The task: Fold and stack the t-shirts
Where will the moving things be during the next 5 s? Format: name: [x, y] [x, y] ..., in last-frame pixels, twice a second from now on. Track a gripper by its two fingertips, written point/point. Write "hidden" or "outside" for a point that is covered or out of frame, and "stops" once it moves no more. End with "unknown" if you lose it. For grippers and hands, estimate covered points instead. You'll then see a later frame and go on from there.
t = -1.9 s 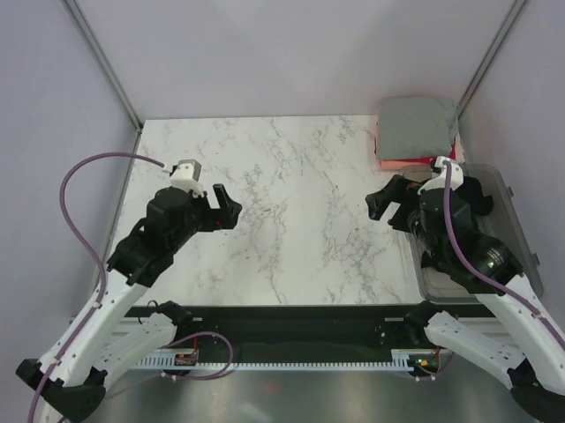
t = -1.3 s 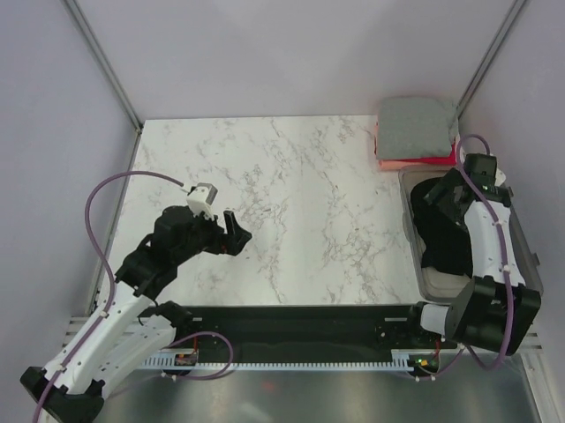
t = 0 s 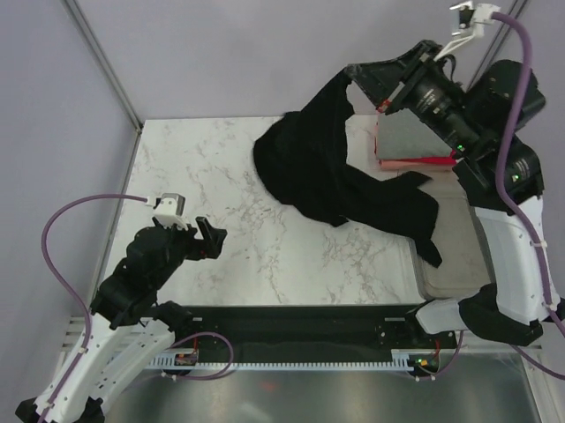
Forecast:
black t-shirt: [340, 172] [322, 209] [307, 227] [302, 233] [301, 234] [301, 234] [302, 233] [309, 225] [287, 227] stops
robot's left gripper: [197, 228]/[225, 230] [191, 228]/[219, 229] [176, 229]/[203, 229] [192, 237]/[211, 234] [229, 287]/[253, 285] [225, 323]/[247, 323] [246, 322]/[246, 322] [189, 226]/[189, 226] [144, 224]/[144, 224] [155, 233]/[155, 233] [160, 230]/[160, 230]
robot's right gripper: [347, 66]/[347, 66] [319, 177]/[319, 177] [223, 259]/[223, 259] [277, 267]/[309, 262] [336, 240]/[367, 247] [341, 245]/[372, 252] [345, 246]/[376, 253] [331, 246]/[362, 250] [355, 217]/[385, 226] [337, 223]/[364, 229] [329, 211]/[353, 215]

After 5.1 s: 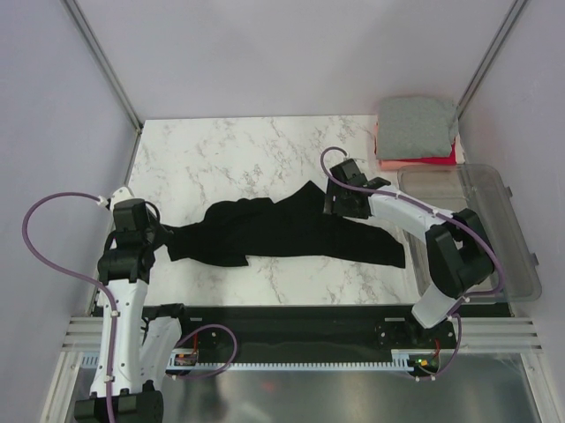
black t-shirt: [285, 231] [285, 231] [288, 232] [294, 235] [256, 269] [255, 217] [251, 200] [250, 199] [250, 199] [252, 195] [252, 195]
robot's left gripper: [160, 230]/[160, 230] [162, 229]/[162, 229] [156, 205]/[156, 205] [100, 148]/[100, 148] [13, 171]/[13, 171] [145, 29]/[160, 20] [183, 154]/[205, 138] [194, 228]/[217, 213] [189, 209]/[210, 193] [186, 182]/[208, 171] [182, 181]/[207, 168]
robot's right gripper: [329, 211]/[353, 214] [332, 213]/[336, 214] [341, 167]/[341, 167] [470, 157]/[470, 157] [497, 193]/[497, 193] [365, 95]/[381, 96] [349, 149]/[378, 153] [328, 176]/[354, 181] [337, 183]/[360, 190] [340, 214]/[362, 226] [336, 207]/[360, 216]

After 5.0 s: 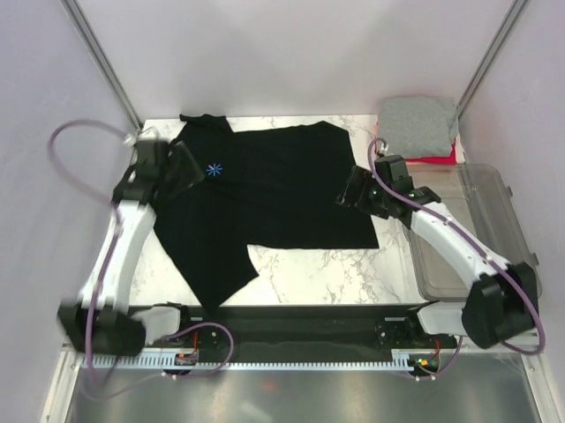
robot's left gripper: [174, 191]/[199, 175] [203, 277]/[226, 261] [214, 300]/[235, 287] [216, 291]/[226, 284] [220, 264]/[220, 264] [211, 265]/[211, 265] [211, 264]/[211, 264] [211, 265]/[211, 265] [211, 255]/[211, 255] [197, 240]/[197, 240] [195, 198]/[195, 198]
robot's right gripper: [338, 200]/[364, 210] [356, 231]/[383, 242] [359, 235]/[386, 247] [359, 239]/[386, 250] [358, 248]/[384, 259] [353, 242]/[376, 252] [362, 239]/[374, 245] [368, 241]/[368, 241] [375, 250]/[375, 250] [376, 249]/[376, 249] [364, 204]/[364, 204]

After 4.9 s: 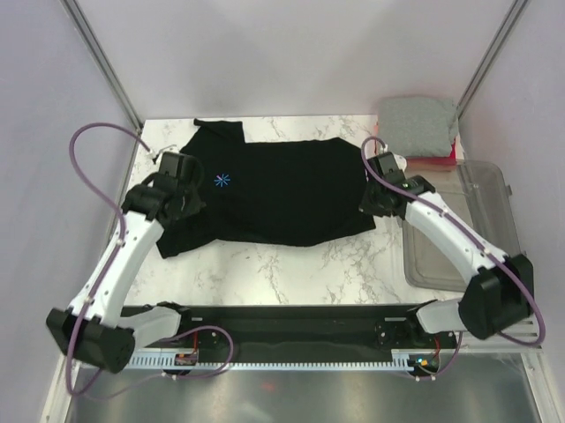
black t-shirt: [260, 189] [260, 186] [260, 186] [260, 186] [260, 186] [260, 186] [261, 185] [263, 200] [267, 217] [268, 225] [268, 225]
robot's left gripper: [194, 206]/[194, 206] [201, 176]/[201, 176] [193, 171]/[219, 166] [170, 248]/[187, 226] [168, 253]/[181, 229] [167, 247]/[175, 226] [168, 226]/[168, 226] [137, 213]/[137, 213] [159, 256]/[159, 249] [141, 242]/[151, 213] [179, 158]/[201, 143]
robot's right gripper: [366, 210]/[366, 210] [364, 191]/[364, 191] [351, 168]/[373, 174] [362, 219]/[384, 227] [359, 217]/[378, 224] [369, 217]/[373, 219] [369, 217]/[369, 217] [380, 205]/[380, 205] [382, 252]/[382, 252] [369, 240]/[390, 251] [342, 240]/[362, 245]

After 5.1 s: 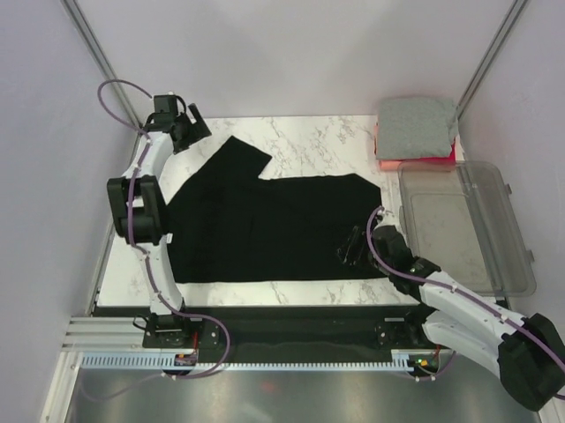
black t-shirt: [268, 225] [268, 225] [268, 225] [268, 225] [268, 225] [268, 225] [268, 223] [269, 225] [269, 235] [267, 243] [267, 243]
robot's left gripper: [189, 146]/[210, 134] [212, 137]/[230, 128] [242, 139]/[254, 135] [238, 138]/[238, 138] [237, 140]/[237, 140] [236, 140]/[236, 140] [235, 141]/[235, 141] [214, 140]/[214, 140] [197, 193]/[197, 193] [171, 241]/[189, 223] [185, 249]/[201, 232]
robot's right gripper: [337, 251]/[357, 255] [332, 240]/[349, 242] [331, 239]/[348, 242] [332, 238]/[350, 241] [348, 165]/[367, 171] [364, 179]/[379, 183] [368, 180]/[368, 180] [367, 179]/[367, 179] [370, 204]/[370, 204] [366, 225]/[392, 233] [336, 217]/[361, 221]

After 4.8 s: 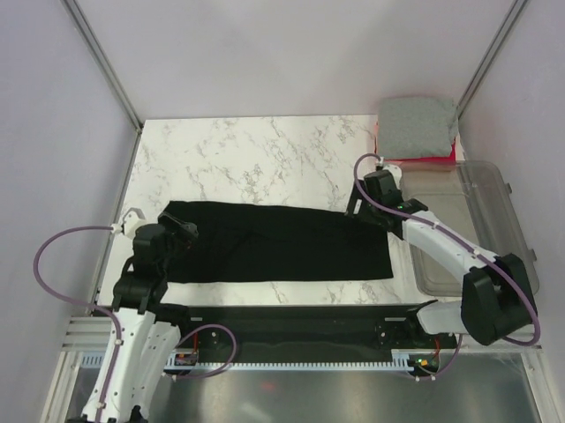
black t-shirt: [267, 243] [267, 241] [265, 228] [263, 222] [263, 221] [280, 208] [287, 202] [287, 202] [287, 202] [288, 203] [289, 196]
robot's left gripper: [176, 244]/[192, 226] [196, 248]/[211, 232] [252, 159]/[268, 147] [232, 137]/[256, 125] [208, 231]/[232, 221] [212, 248]/[233, 238] [228, 274]/[246, 265] [235, 291]/[251, 283] [242, 287]/[254, 280] [251, 285]/[251, 285] [259, 268]/[259, 268]
robot's right gripper: [349, 210]/[375, 216] [333, 227]/[356, 230] [266, 285]/[290, 285] [271, 249]/[298, 252] [252, 214]/[273, 220] [282, 187]/[300, 196] [288, 188]/[310, 195] [315, 276]/[337, 280] [310, 285]/[320, 288] [317, 287]/[317, 287] [323, 274]/[323, 274]

